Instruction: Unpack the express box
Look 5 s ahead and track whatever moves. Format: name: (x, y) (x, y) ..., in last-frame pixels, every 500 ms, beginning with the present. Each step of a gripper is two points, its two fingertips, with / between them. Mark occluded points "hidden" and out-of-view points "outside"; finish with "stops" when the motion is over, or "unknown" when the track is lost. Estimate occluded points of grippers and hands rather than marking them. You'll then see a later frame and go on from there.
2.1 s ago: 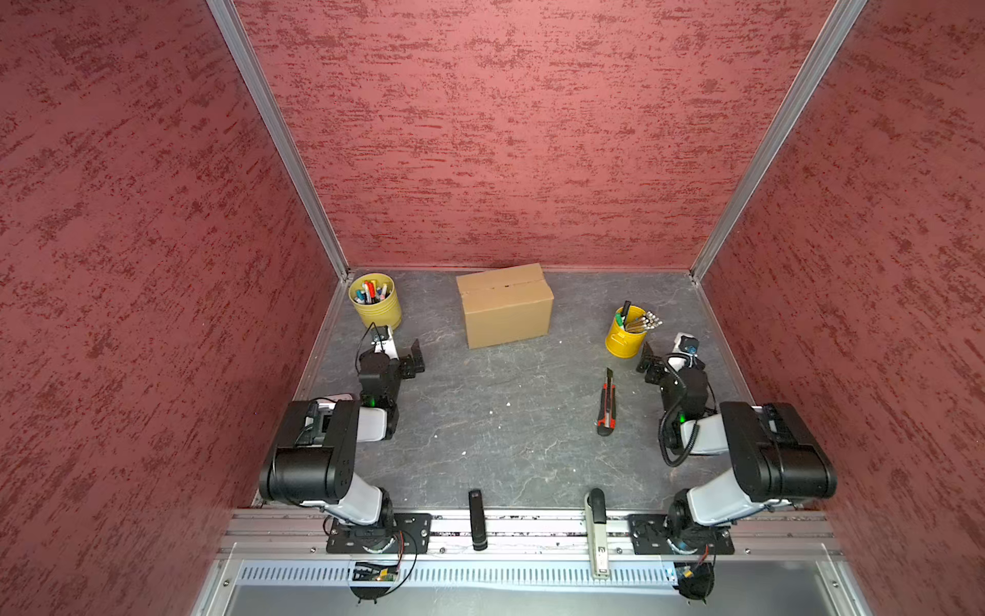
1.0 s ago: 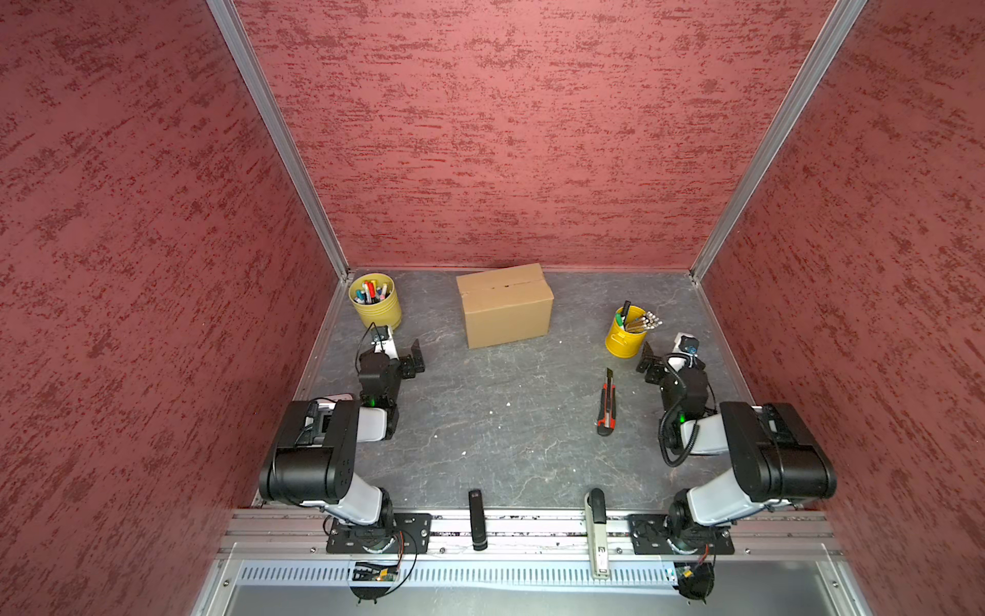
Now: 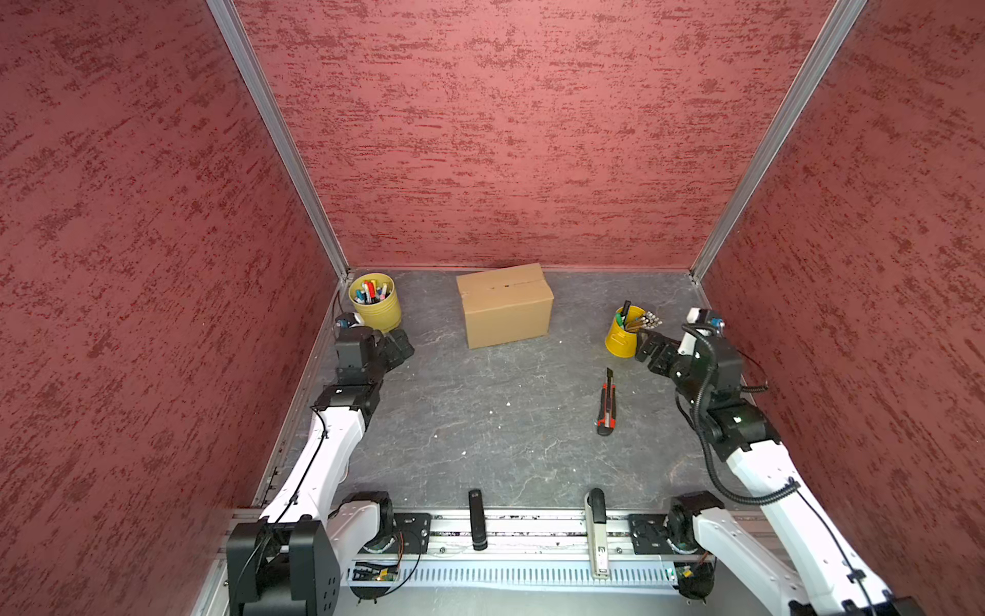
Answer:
brown cardboard box: (505, 305) (505, 305) (505, 305) (505, 305) (505, 305) (506, 311) (506, 333) (503, 359) stops
robot's left gripper: (371, 353)/(403, 333) (396, 341)/(430, 325) (425, 326)/(437, 321) (439, 318)/(445, 314) (448, 313)/(453, 310) (453, 318)/(458, 315) (444, 333)/(450, 330) (437, 331)/(444, 328) (428, 338)/(437, 333) (448, 361)/(457, 356) (453, 361)/(462, 357)
robot's right gripper: (639, 331)/(675, 344) (575, 291)/(611, 296) (561, 282)/(566, 283) (566, 282)/(566, 282) (554, 287)/(554, 287) (551, 304)/(551, 304) (549, 338)/(549, 338) (547, 377)/(548, 377) (576, 324)/(579, 324) (556, 337)/(559, 337) (545, 353)/(549, 353)

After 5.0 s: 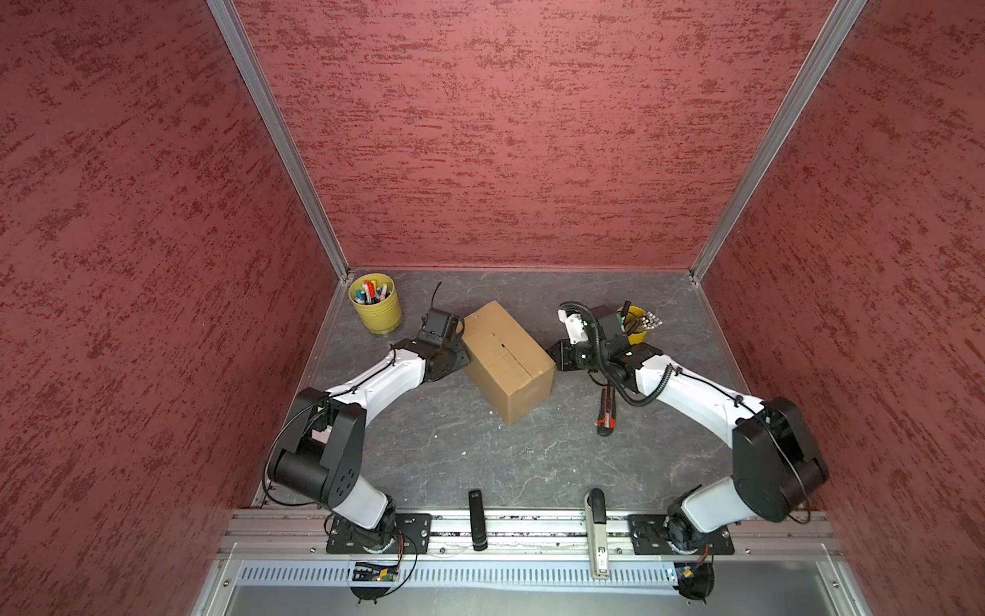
red and black utility knife: (606, 403) (606, 403) (606, 403) (606, 403) (605, 397) (603, 386) (600, 376) (593, 342) (586, 342) (583, 338) (579, 333)
robot's left gripper: (453, 361)/(462, 357) (457, 362)/(466, 357) (449, 357)/(458, 352) (443, 347)/(453, 342) (440, 347)/(450, 341) (439, 349)/(451, 343) (463, 341)/(480, 335) (526, 339)/(544, 335) (567, 327)/(583, 324) (582, 329)/(592, 327) (586, 321)/(589, 320)
robot's right gripper: (545, 353)/(549, 353) (544, 371)/(553, 370) (561, 358)/(595, 361) (601, 397)/(629, 405) (596, 407)/(620, 414) (600, 412)/(611, 415) (595, 387)/(608, 388) (590, 356)/(603, 356) (583, 357)/(596, 356) (576, 356)/(588, 355) (574, 351)/(586, 350)

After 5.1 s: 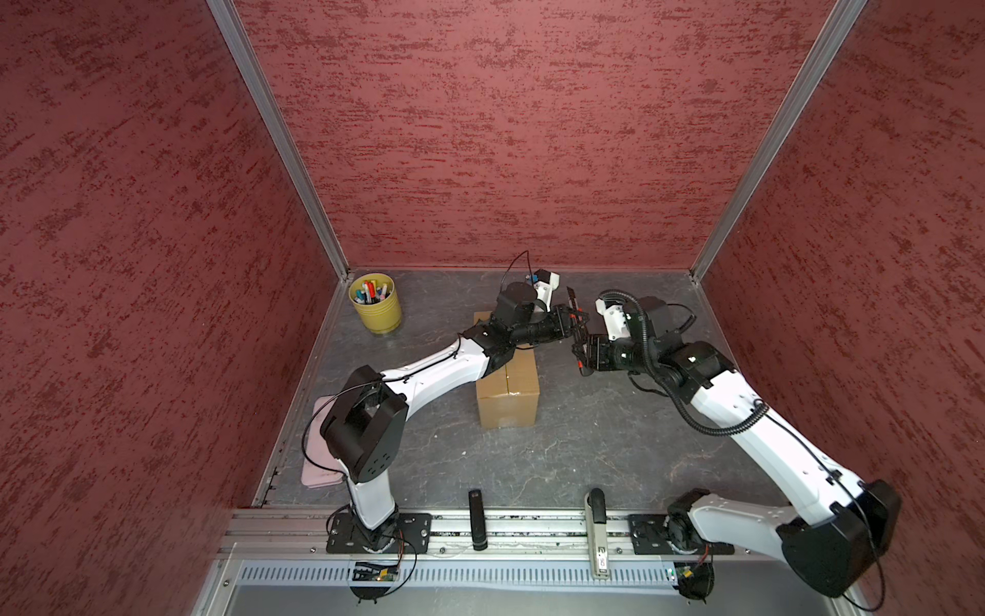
red and black utility knife: (579, 333) (570, 306) (565, 280) (571, 280) (571, 279) (573, 279) (575, 279) (578, 280) (585, 281) (591, 283) (588, 275)
robot's left gripper: (584, 318)/(587, 317) (567, 282)/(569, 280) (570, 265)/(570, 263) (579, 267)/(580, 265) (581, 267)/(581, 265) (581, 267)/(582, 265) (582, 266)/(582, 264) (584, 266)/(584, 264) (581, 284)/(583, 280) (570, 303)/(576, 296) (499, 321)/(520, 307)
robot's right gripper: (572, 350)/(590, 349) (573, 324)/(591, 331) (571, 297)/(583, 306) (571, 292)/(579, 299) (574, 290)/(580, 296) (575, 289)/(582, 294) (579, 288)/(583, 292) (582, 287)/(585, 290) (582, 301)/(585, 303) (592, 291)/(596, 292) (595, 278)/(600, 279)

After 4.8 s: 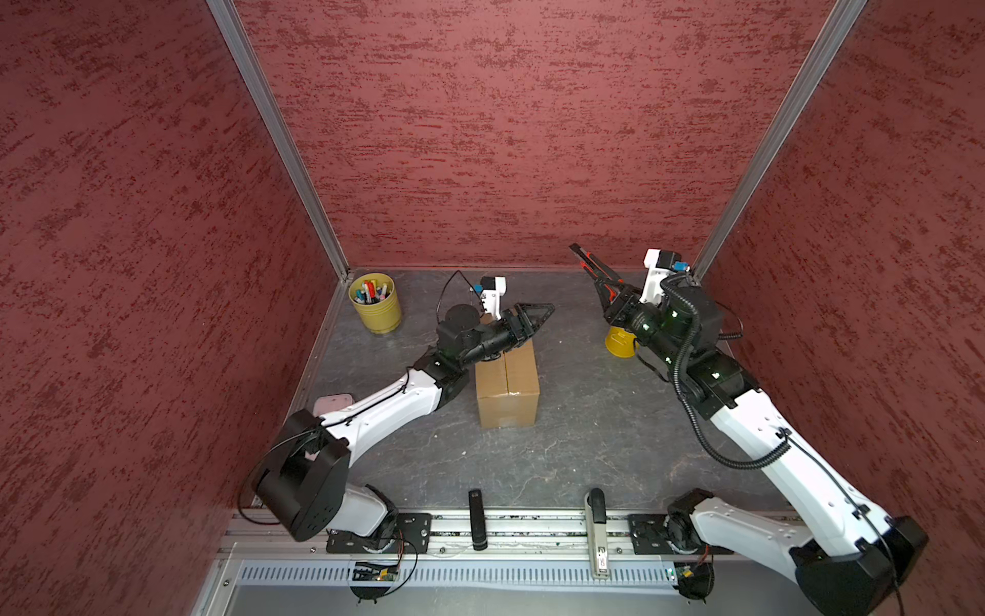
red and black utility knife: (596, 273) (580, 281) (566, 307) (554, 313) (538, 320) (522, 321) hidden hidden hidden hidden hidden
robot's left gripper: (543, 317)/(553, 307) (468, 335)/(496, 323) (467, 356)/(497, 347) stops
robot's right gripper: (597, 281)/(602, 282) (577, 290)/(583, 290) (566, 316)/(572, 316) (552, 319)/(558, 318) (534, 325)/(540, 325) (515, 325)/(522, 324) (510, 326)/(517, 324) stops

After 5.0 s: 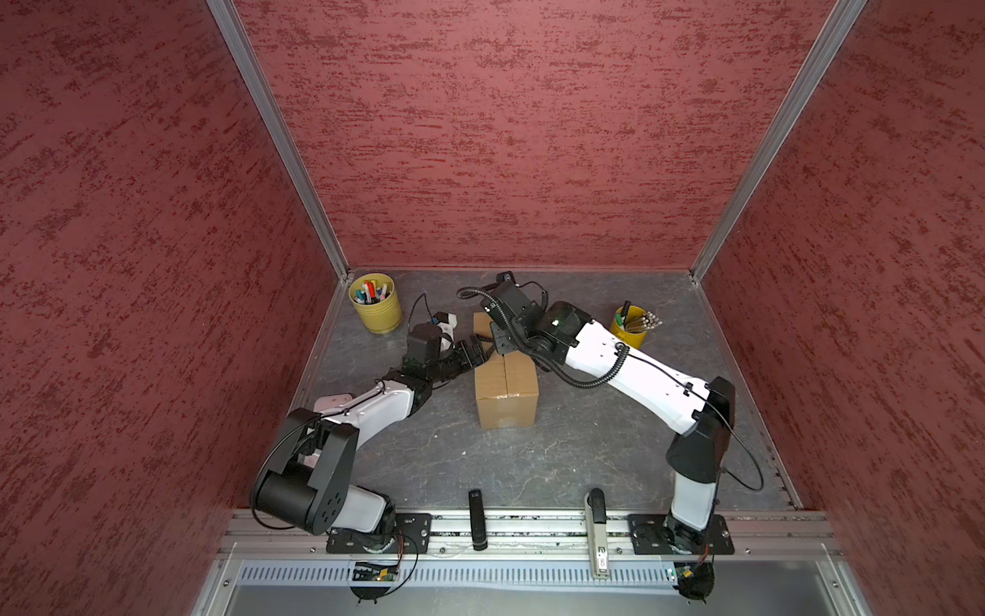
robot's left gripper: (473, 356)/(495, 343) (473, 357)/(495, 344) (472, 357)/(494, 344) (472, 357)/(494, 344) (469, 358)/(494, 346) (464, 382)/(491, 372) (476, 399)/(502, 387) (476, 394)/(501, 381) (476, 391)/(501, 377) (472, 393)/(498, 379) (463, 419)/(494, 414)

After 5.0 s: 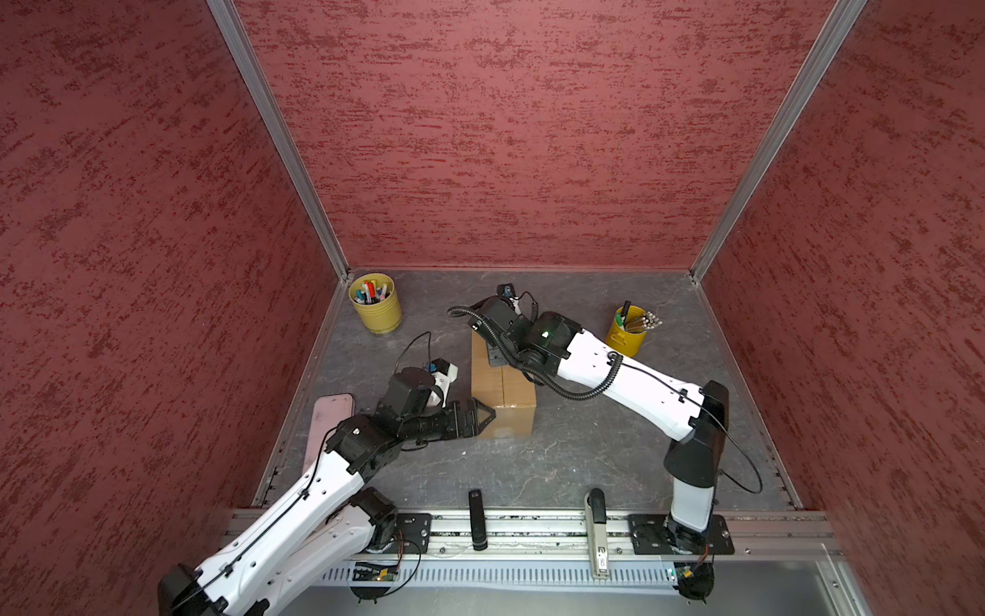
robot's right gripper: (502, 342)/(509, 341) (502, 342)/(509, 341) (502, 342)/(509, 341) (504, 344)/(511, 342) (505, 345)/(512, 344) (508, 364)/(515, 363) (511, 368)/(518, 367) (512, 370)/(519, 369) (513, 371)/(520, 370) (523, 343)/(530, 341) (522, 336)/(528, 334)

